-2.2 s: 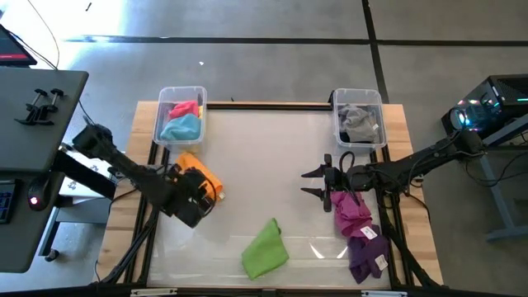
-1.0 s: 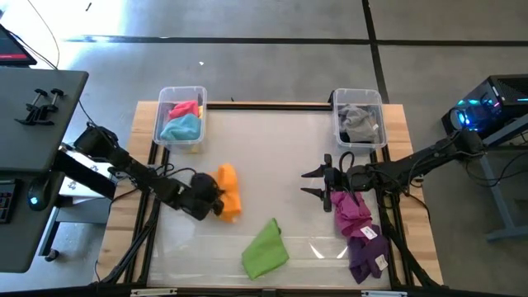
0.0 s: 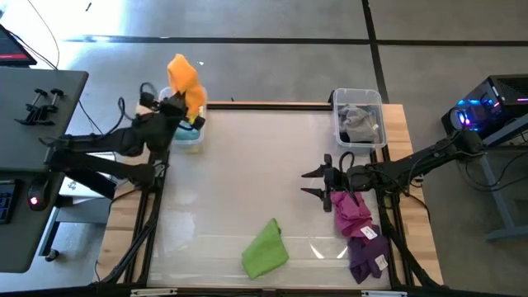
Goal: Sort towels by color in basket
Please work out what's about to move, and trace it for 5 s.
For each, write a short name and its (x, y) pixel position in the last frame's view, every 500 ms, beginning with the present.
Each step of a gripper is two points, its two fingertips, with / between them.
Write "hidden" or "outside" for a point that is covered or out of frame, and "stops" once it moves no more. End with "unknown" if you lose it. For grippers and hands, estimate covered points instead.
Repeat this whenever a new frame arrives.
orange towel: (186, 86) (182, 110) (182, 118) stops
green towel: (266, 251) (266, 251) (266, 251) (266, 251) (266, 251) (266, 251) (266, 251) (263, 246) (253, 226) (253, 213) (245, 204)
robot's left gripper: (183, 88)/(184, 88) (179, 102)/(179, 102) (183, 109)/(189, 112) (183, 119)/(187, 121) (188, 122)/(189, 122) (194, 108)/(196, 109) (244, 166)/(244, 167) (263, 191)/(263, 192) (255, 208)/(255, 208) (251, 210)/(251, 217) (245, 207)/(246, 217)
robot's right gripper: (301, 188)/(301, 177) (301, 186)/(302, 174) (301, 186)/(302, 174) (301, 186)/(302, 175) (301, 186)/(302, 175) (301, 185)/(302, 174) (294, 218)/(291, 208) (273, 239)/(268, 230) (266, 207)/(267, 206) stops

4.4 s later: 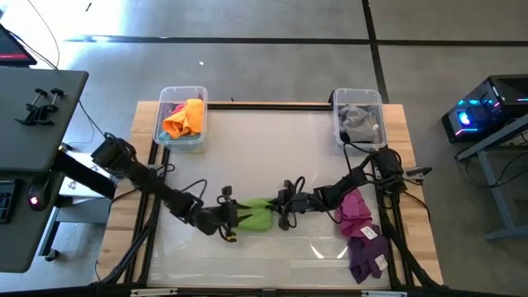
green towel: (254, 214) (246, 206) (238, 197) (211, 139) (171, 97) (180, 111) stops
robot's left gripper: (252, 209)/(252, 214) (245, 207)/(246, 218) (239, 213)/(239, 213) (206, 145)/(206, 145) (162, 106)/(163, 107) (171, 109)/(176, 111) (179, 113)/(187, 116) (236, 128)/(239, 134) (254, 149)/(256, 156) (275, 171)/(277, 178) (291, 191)/(292, 198)
robot's right gripper: (266, 206)/(266, 205) (266, 206)/(266, 205) (260, 214)/(260, 207) (268, 210)/(270, 203) (269, 211)/(270, 204) (269, 211)/(270, 204) (270, 212)/(271, 205) (321, 225)/(321, 218) (341, 218)/(343, 212) (335, 210)/(339, 200) (336, 212)/(340, 202)

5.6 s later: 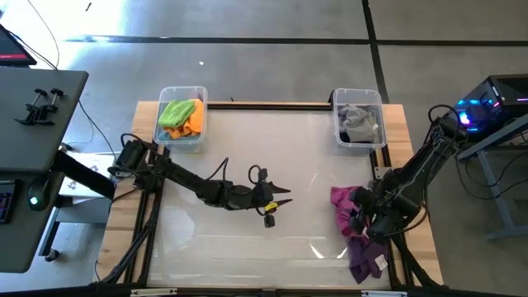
magenta towel: (350, 213) (347, 211) (345, 210) (326, 205) (312, 200) (318, 206) (320, 200) (320, 202) (319, 201) (312, 190) (305, 170)
robot's left gripper: (291, 192)/(292, 199) (290, 194)/(291, 200) (291, 196)/(292, 203) (290, 204)/(291, 211) (290, 205)/(291, 213) (290, 205)/(291, 212) (290, 205)/(291, 212) (290, 205)/(291, 213) (289, 204)/(290, 211) (269, 172)/(272, 177) (255, 153)/(257, 156)
robot's right gripper: (344, 209)/(349, 200) (347, 216)/(353, 208) (346, 220)/(347, 219) (316, 202)/(317, 202) (323, 192)/(323, 192) (324, 203)/(325, 201) (323, 209)/(329, 195) (317, 206)/(320, 188) (320, 201)/(326, 188) (324, 189)/(324, 188) (304, 169)/(304, 168)

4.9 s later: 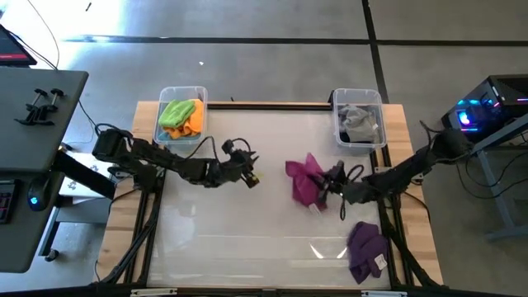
magenta towel: (307, 181) (298, 130) (321, 127) (345, 124) (358, 123) stops
robot's left gripper: (256, 153)/(258, 156) (259, 150)/(260, 154) (261, 161)/(261, 164) (262, 173)/(262, 176) (262, 183)/(262, 187) (262, 181)/(263, 185) (262, 181)/(262, 185) (262, 181)/(262, 185) (262, 186)/(262, 190) (262, 188)/(262, 192) (269, 190)/(269, 194)
robot's right gripper: (308, 175)/(309, 174) (297, 129)/(299, 127) (340, 96)/(342, 95) (358, 107)/(359, 106) (350, 119)/(352, 118) (351, 123)/(356, 121) (348, 117)/(357, 112) (342, 114)/(351, 110) (306, 156)/(312, 146) (299, 197)/(301, 185) (317, 211)/(314, 198)

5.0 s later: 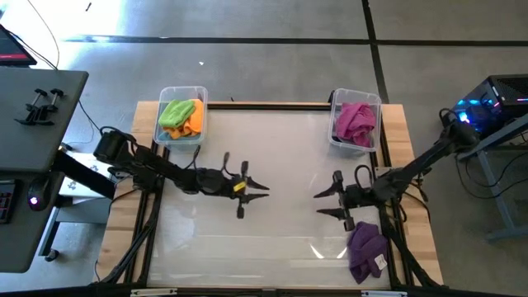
dark purple towel: (367, 252) (367, 252) (366, 252) (365, 252) (364, 252) (364, 252) (363, 251) (356, 236) (338, 203) (321, 169) (332, 132)
robot's left gripper: (269, 190)/(269, 194) (277, 194)/(277, 198) stops
robot's right gripper: (317, 211)/(314, 198) (316, 201)/(317, 190) (339, 237)/(345, 227) (359, 257)/(367, 248) (362, 251)/(370, 243) (362, 253)/(374, 242) (359, 251)/(370, 241) (346, 240)/(350, 236) (318, 203)/(320, 200) (312, 168)/(315, 167) (329, 133)/(332, 131)

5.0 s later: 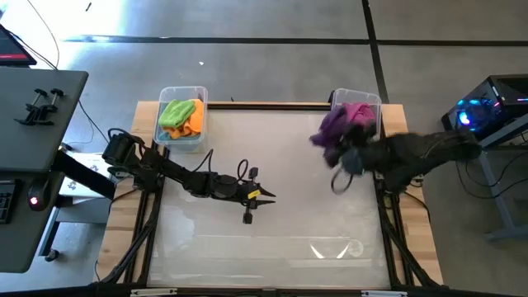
dark purple towel: (332, 132) (355, 115) (357, 118) (356, 123) (352, 125) (352, 125) (353, 126) (353, 126) (357, 124) stops
robot's left gripper: (275, 198)/(275, 202) (275, 197)/(275, 201) (275, 198)/(275, 202) (274, 201)/(273, 205) (274, 201)/(273, 205) (274, 201)/(273, 205) (274, 201)/(273, 205) (275, 200)/(275, 204) (275, 200)/(275, 204) (276, 200)/(275, 204) (252, 184)/(253, 188)
robot's right gripper: (329, 133)/(332, 131) (360, 109)/(363, 107) (356, 111)/(358, 109) (355, 126)/(357, 124) (350, 133)/(352, 131) (348, 137)/(354, 132) (350, 132)/(359, 125) (341, 116)/(351, 111) (320, 134)/(328, 125) (326, 133)/(334, 123) (283, 174)/(286, 161)

